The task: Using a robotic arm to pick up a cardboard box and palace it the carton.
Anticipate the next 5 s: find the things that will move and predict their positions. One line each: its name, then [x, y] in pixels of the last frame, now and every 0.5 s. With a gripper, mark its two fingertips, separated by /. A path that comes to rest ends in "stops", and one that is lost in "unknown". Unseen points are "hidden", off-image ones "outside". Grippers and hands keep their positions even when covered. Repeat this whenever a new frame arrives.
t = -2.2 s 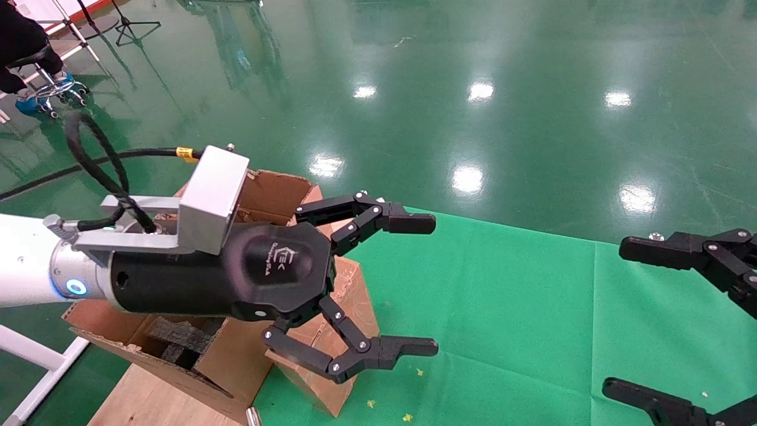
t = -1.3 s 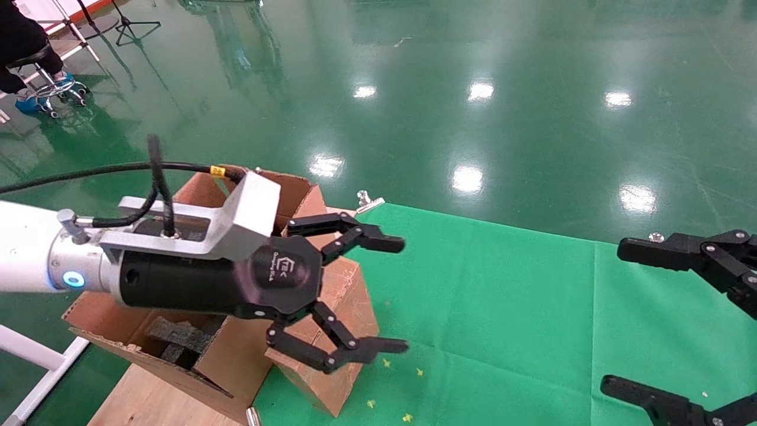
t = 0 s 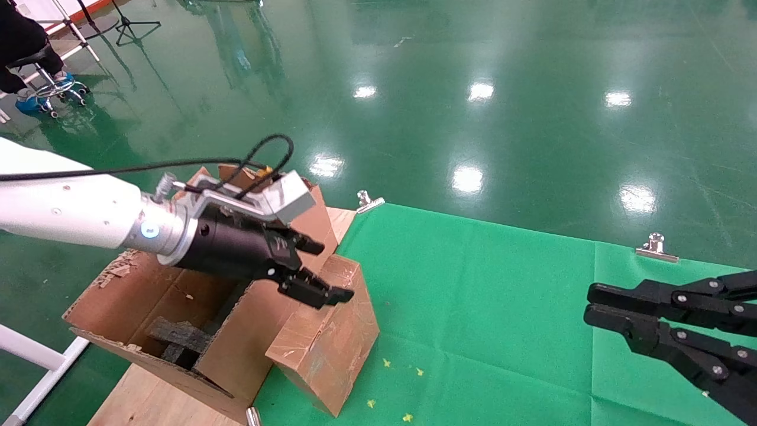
small taped cardboard box: [323, 334] [323, 334] [322, 334] [319, 332] [301, 298] [241, 143] [161, 186] [158, 257] [170, 278] [182, 290] [194, 302]
robot's left gripper: [350, 294]/[331, 254] [353, 307]/[332, 269] [355, 303]/[335, 266] [355, 301]/[337, 269] [358, 274]/[347, 255] [291, 125]/[280, 110] [189, 145]/[177, 132] [172, 206]/[160, 197] [181, 237]/[169, 229] [179, 257]/[167, 251] [176, 260]/[162, 252]
robot's right gripper: [699, 358]/[702, 329] [699, 346]/[699, 339] [699, 348]/[700, 337] [701, 366]/[705, 322] [718, 403]/[724, 300] outside/[741, 290] stops

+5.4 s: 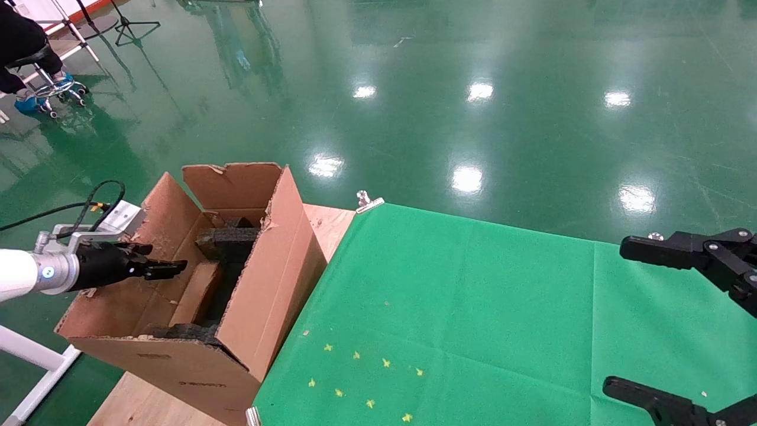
robot's left gripper: [181, 253]/[160, 241] [189, 181]/[158, 159] [210, 168]/[179, 141] [271, 168]/[246, 135] [335, 189]/[315, 145] [394, 246]/[383, 179] [432, 343]/[433, 237] [433, 345]/[434, 238] [431, 338]/[431, 234] stops

